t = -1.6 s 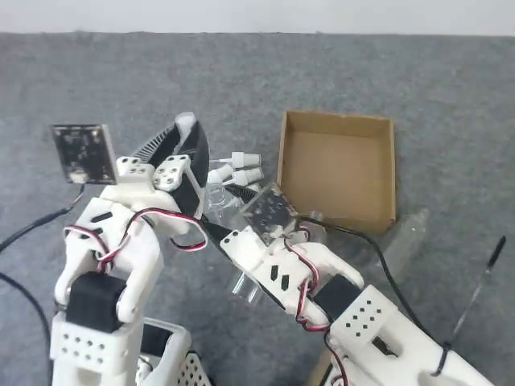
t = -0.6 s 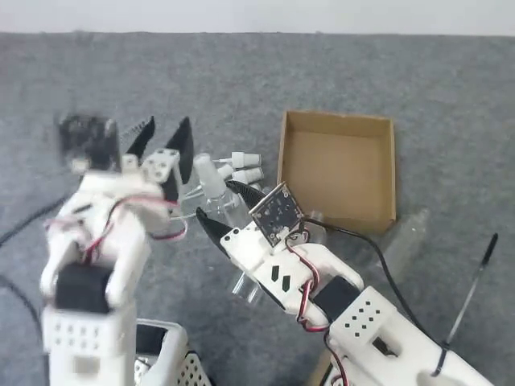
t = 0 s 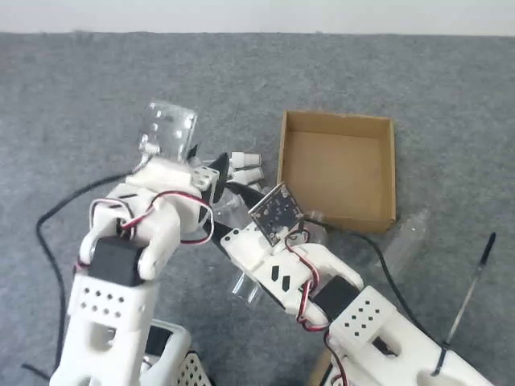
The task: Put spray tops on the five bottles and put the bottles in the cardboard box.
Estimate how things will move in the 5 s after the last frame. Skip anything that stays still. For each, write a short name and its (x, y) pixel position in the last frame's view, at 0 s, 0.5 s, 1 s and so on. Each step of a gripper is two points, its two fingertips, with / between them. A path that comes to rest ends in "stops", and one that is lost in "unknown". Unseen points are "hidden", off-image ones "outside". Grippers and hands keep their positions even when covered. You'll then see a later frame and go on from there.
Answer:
clear plastic bottle: (230, 216) (242, 187) (253, 159) (259, 139) (260, 140) (268, 159) (285, 144) (308, 118) (304, 126) (304, 133) (307, 133)
white spray top: (212, 185) (226, 151) (240, 116) (248, 93) (249, 92) (262, 114) (287, 100) (316, 78) (309, 90) (307, 96) (310, 96)
left gripper: (197, 145)/(226, 153) (193, 153)/(222, 160) (188, 162)/(218, 167) (194, 171)/(230, 179) (211, 178)/(259, 194) (211, 178)/(259, 195) (203, 175)/(237, 187) (191, 172)/(202, 174) stops
right gripper: (198, 208)/(226, 183) (210, 176)/(242, 153) (222, 144)/(257, 124) (229, 123)/(266, 105) (229, 122)/(267, 105) (239, 140)/(278, 120) (262, 120)/(302, 107) (291, 92)/(329, 89) (288, 103)/(322, 101) (287, 110)/(319, 107) (291, 109)/(328, 107)

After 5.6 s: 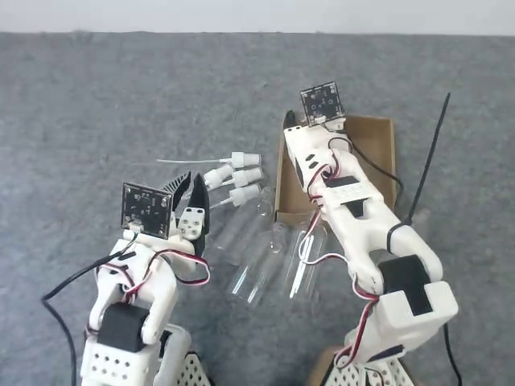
clear plastic bottle: (403, 244) (403, 244) (403, 244) hidden hidden (403, 244) (403, 244) (407, 243) (419, 241) (424, 240) (425, 240)
left gripper: (191, 171)/(200, 173) (191, 171)/(200, 173) (191, 171)/(200, 173) (191, 171)/(200, 173) (192, 170)/(200, 172) (193, 169)/(201, 170) (191, 169)/(199, 170) (191, 169)/(199, 170) (182, 162)/(191, 163) (188, 162)/(202, 167) (201, 160)/(220, 170)
right gripper: (291, 110)/(335, 107) (289, 111)/(334, 108) (291, 99)/(338, 96) (303, 88)/(360, 84) (356, 143)/(406, 138) (398, 193)/(441, 191) (395, 225)/(433, 234) (398, 242)/(434, 254) (418, 250)/(455, 253) (417, 245)/(455, 239) (411, 250)/(447, 235)

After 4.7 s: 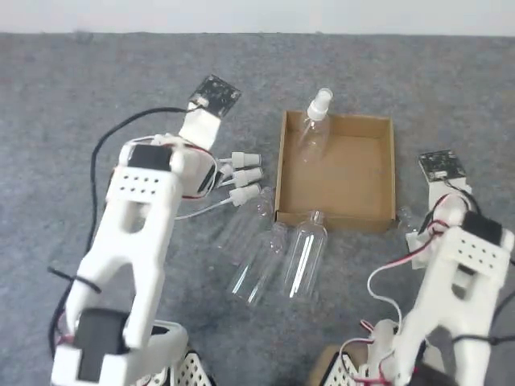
clear plastic bottle: (424, 240) (425, 240) (440, 250) (452, 258) stops
white spray top: (230, 160) (230, 160) (231, 158) (232, 157) hidden (188, 146) (185, 148) (175, 159) (164, 169) (142, 213) (137, 225)
left gripper: (197, 165)/(214, 173) (203, 157)/(224, 167) (218, 152)/(234, 164) (223, 147)/(235, 159) (185, 140)/(199, 148) (165, 134)/(183, 143) (182, 140)/(199, 145) (175, 147)/(191, 153) (167, 154)/(182, 161) (147, 191)/(164, 198) (140, 207)/(158, 214)
right gripper: (414, 240)/(452, 232) (409, 257)/(444, 238) (425, 265)/(458, 251) (439, 272)/(470, 261) stops

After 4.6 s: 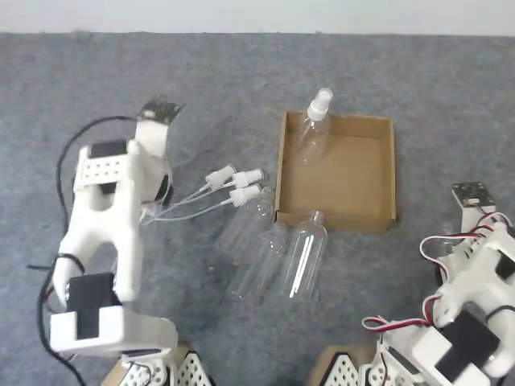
white spray top: (138, 222) (137, 225) (135, 229) (130, 224) (130, 224) (128, 222) (128, 222) (115, 220) hidden hidden hidden
left gripper: (143, 199)/(161, 206) (140, 208)/(157, 216) (136, 218)/(154, 226) (129, 208)/(145, 214) (131, 199)/(155, 204) (129, 205)/(153, 211) (131, 206)/(150, 216) (117, 197)/(134, 202) (136, 207)/(153, 212) (156, 217)/(172, 223) (175, 227)/(191, 233)
right gripper: (439, 272)/(470, 261) (438, 272)/(469, 260) (438, 272)/(468, 260) (438, 273)/(466, 259) (438, 273)/(466, 259) (438, 273)/(466, 259) (438, 273)/(466, 259) (438, 275)/(463, 257) (439, 262)/(466, 244) (440, 248)/(469, 232) (442, 235)/(472, 219)

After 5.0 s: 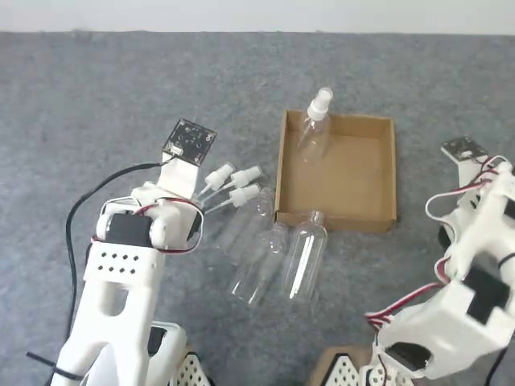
clear plastic bottle: hidden hidden (449, 179) (316, 194) (240, 216) (229, 219) (228, 215) (227, 211) stops
white spray top: hidden hidden (174, 205) (155, 146) (143, 114) (160, 108) (177, 130) (195, 152) (205, 164) (211, 170) (212, 172)
left gripper: (175, 227)/(191, 233) (175, 208)/(192, 214) (175, 189)/(194, 194) (142, 122)/(166, 121) (119, 91)/(146, 83) (136, 87)/(161, 78) (158, 111)/(182, 105) (179, 134)/(203, 131) (180, 138)/(206, 137) (167, 128)/(198, 129) (172, 128)/(203, 131)
right gripper: (442, 235)/(472, 219) (437, 211)/(469, 195) (433, 187)/(467, 171) (298, 200)/(330, 179) (221, 224)/(248, 195) (211, 227)/(237, 197) (208, 221)/(235, 191) (206, 215)/(234, 186) (204, 210)/(233, 183) stops

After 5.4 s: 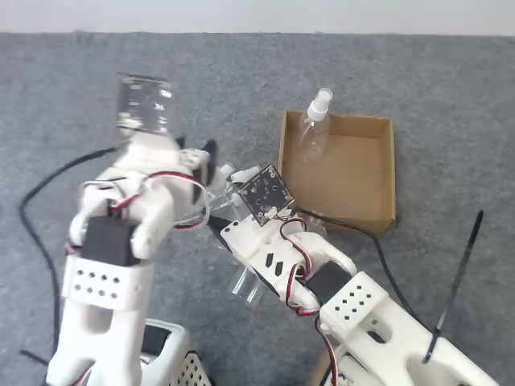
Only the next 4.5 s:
clear plastic bottle: (227, 209) (228, 209) (251, 183) (246, 174) (264, 161) (315, 140) (367, 120) (363, 130) (361, 134) hidden
white spray top: (214, 174) (215, 174) (239, 141) (234, 131) (255, 119) (315, 104) (376, 89) (371, 97) (369, 101) hidden
left gripper: (183, 136)/(213, 139) (180, 134)/(212, 138) (145, 169)/(178, 167) (185, 176)/(226, 197) (208, 182)/(250, 212) (207, 183)/(240, 202) (206, 185)/(230, 193) (203, 184)/(227, 190) stops
right gripper: (204, 207)/(233, 183) (204, 207)/(234, 183) (227, 176)/(262, 157) (220, 169)/(256, 148) (239, 154)/(274, 136) (295, 130)/(331, 121) (352, 106)/(387, 105) (348, 113)/(382, 112) (346, 116)/(380, 115) (350, 115)/(389, 115)

